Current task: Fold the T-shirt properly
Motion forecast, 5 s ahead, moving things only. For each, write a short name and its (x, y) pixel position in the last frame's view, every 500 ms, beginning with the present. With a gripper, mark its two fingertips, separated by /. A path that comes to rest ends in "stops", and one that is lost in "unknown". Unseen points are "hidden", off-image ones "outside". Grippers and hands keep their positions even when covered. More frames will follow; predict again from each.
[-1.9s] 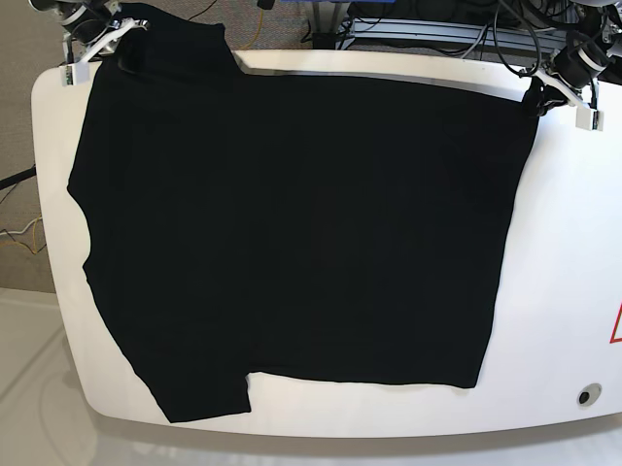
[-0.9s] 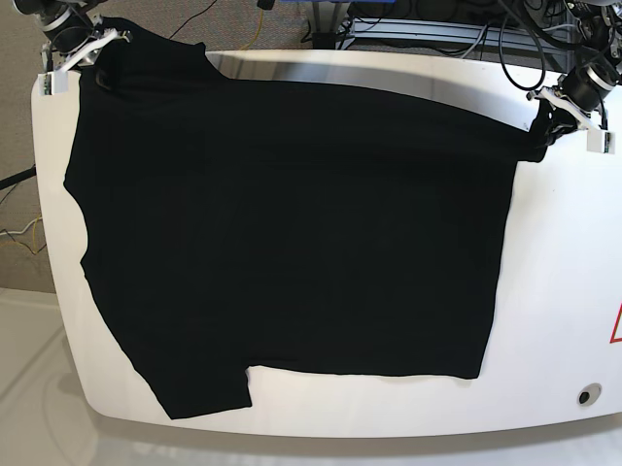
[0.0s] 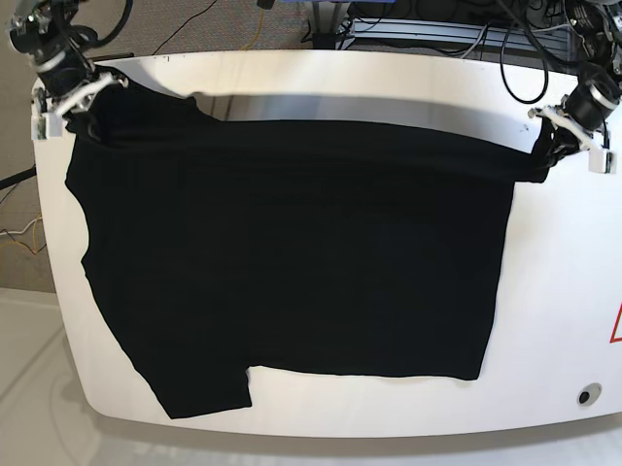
black T-shirt: (283, 243) (285, 255) (287, 260) (288, 264) (289, 268) (289, 269) (290, 270) (287, 272) (282, 273) (277, 274) (276, 273)
robot's left gripper: (540, 169)/(540, 169) (534, 192)/(534, 192) (533, 195)/(533, 195) (537, 204)/(537, 204) (529, 226)/(529, 226) (531, 227)/(531, 227) (537, 226)/(537, 226) (542, 228)/(536, 229) (544, 224)/(528, 227) (544, 228)/(527, 231) (539, 224)/(525, 226)
robot's right gripper: (103, 139)/(102, 139) (123, 172)/(122, 172) (124, 191)/(123, 191) (122, 205)/(121, 206) (129, 227)/(128, 227) (137, 235)/(136, 235) (135, 237)/(134, 237) (127, 243)/(126, 243) (146, 243)/(124, 243) (135, 237)/(114, 236) (64, 216)/(42, 211)

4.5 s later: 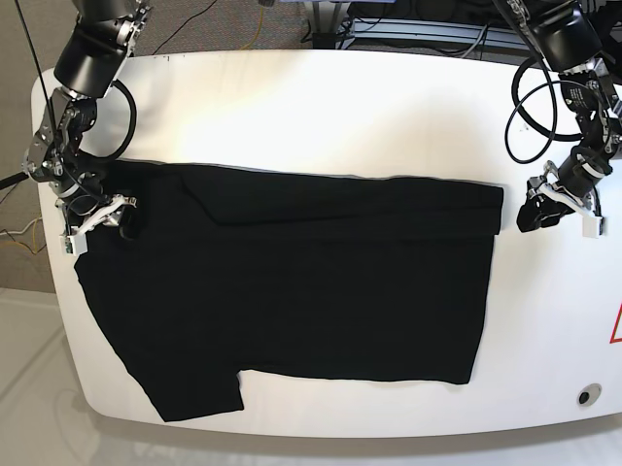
robot's left gripper: (544, 228)/(527, 231) (539, 224)/(525, 226) (532, 215)/(516, 218) (522, 203)/(505, 206) (524, 204)/(507, 207) (526, 204)/(509, 207) (525, 204)/(508, 207) (522, 200)/(506, 203) (513, 201)/(508, 202) (520, 205)/(505, 208) (511, 200)/(510, 200)
robot's right gripper: (135, 237)/(114, 236) (64, 216)/(42, 211) (71, 201)/(51, 194) (69, 185)/(51, 177) (76, 187)/(58, 178) (92, 183)/(74, 175) (87, 182)/(70, 173) (101, 189)/(84, 182) (106, 193)/(104, 192) stops

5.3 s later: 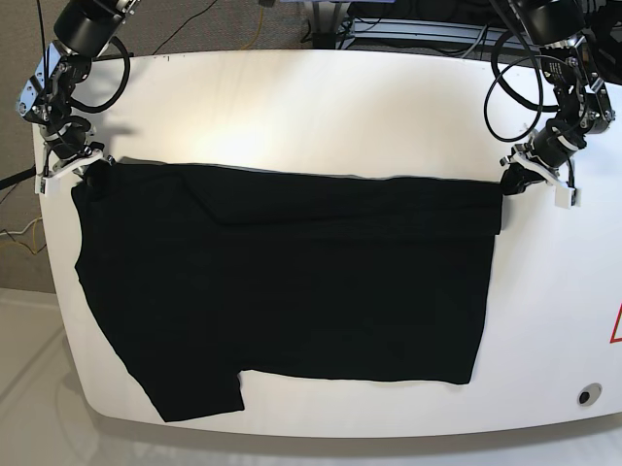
black T-shirt: (276, 274) (271, 266) (267, 255) (255, 243) stops
robot's left gripper: (510, 195)/(510, 195) (515, 174)/(515, 174) (527, 171)/(527, 171) (527, 175)/(527, 175) (525, 168)/(525, 168) (530, 164)/(522, 164) (519, 155)/(518, 155) (480, 149)/(479, 149) (492, 165)/(480, 163) (497, 184)/(476, 181) (483, 190)/(465, 188)
robot's right gripper: (103, 189)/(101, 188) (102, 153)/(100, 153) (99, 142)/(97, 141) (87, 135)/(85, 135) (91, 134)/(89, 133) (91, 134)/(89, 133) (91, 136)/(89, 135) stops

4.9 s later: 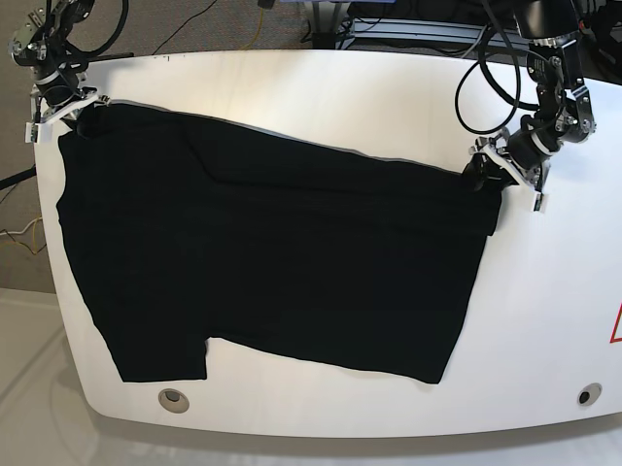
black T-shirt: (255, 243) (255, 243) (258, 241) (267, 230) (280, 213) (283, 196) stops
robot's left gripper: (488, 189)/(469, 187) (469, 192)/(466, 192) (471, 183)/(470, 183) (468, 160)/(467, 160) (480, 124)/(479, 124) (485, 101)/(484, 100) (485, 99)/(484, 98) (489, 103)/(477, 99) (538, 113)/(517, 109) (537, 127)/(517, 122) (541, 151)/(518, 144)
robot's right gripper: (92, 139)/(89, 139) (92, 139)/(89, 139) (92, 140)/(90, 139) (87, 141)/(85, 141) (92, 119)/(90, 118) (95, 98)/(93, 98) (95, 93)/(93, 92) (102, 98)/(86, 95) (98, 105)/(79, 102) (94, 123)/(72, 121) (72, 140)/(50, 137)

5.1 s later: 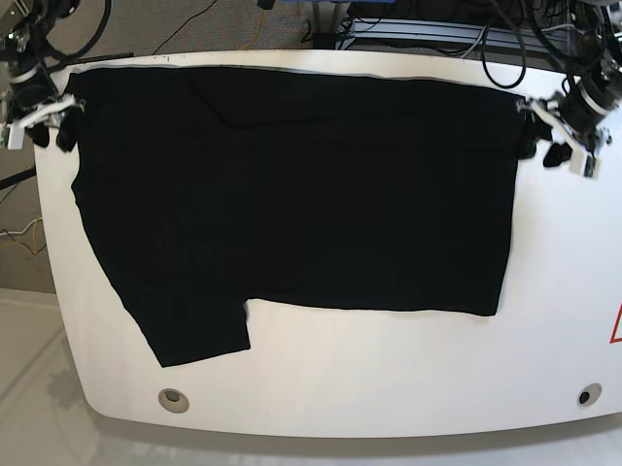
robot's left gripper: (545, 167)/(522, 160) (557, 238)/(534, 232) (568, 259)/(547, 255) (558, 275)/(539, 276) (547, 264)/(529, 266) (537, 265)/(519, 268) (531, 266)/(513, 269) (530, 268)/(513, 270) (519, 269)/(502, 271) (511, 268)/(493, 271) (510, 269)/(492, 272)
robot's right gripper: (70, 152)/(48, 149) (106, 228)/(87, 224) (127, 256)/(105, 254) (135, 265)/(116, 258) (135, 270)/(117, 262) (112, 261)/(95, 251) (118, 261)/(103, 252) stops

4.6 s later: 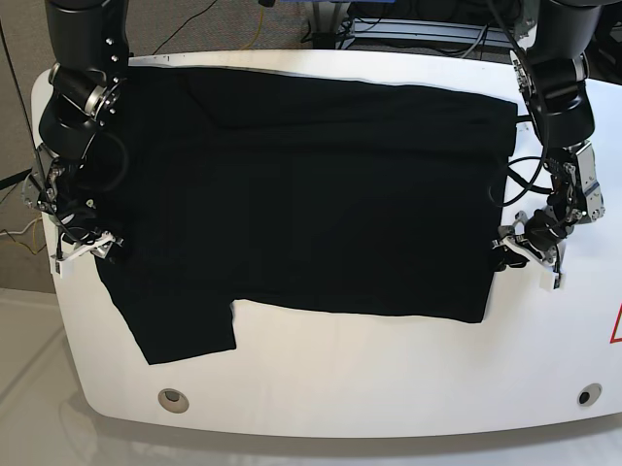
black T-shirt: (273, 195) (273, 195) (273, 195) (273, 195) (274, 195) (275, 196) (277, 199) (275, 201) (278, 192) (278, 186) (278, 179)
robot's left gripper: (512, 268)/(494, 270) (508, 270)/(490, 272) (501, 269)/(483, 271) (496, 269)/(478, 272) (491, 269)/(477, 270) (487, 268)/(486, 268) (490, 273)/(490, 273) (494, 269)/(493, 269) (500, 261)/(499, 261) (507, 250)/(506, 250) (510, 243)/(510, 242)
robot's right gripper: (124, 261)/(106, 252) (123, 262)/(105, 253) (124, 263)/(107, 255) (125, 262)/(108, 254) (123, 259)/(114, 255) (121, 257)/(121, 257) (120, 264)/(119, 264) (112, 277)/(111, 277) (102, 264)/(100, 264) (95, 249)/(93, 248) (93, 242)/(91, 242)

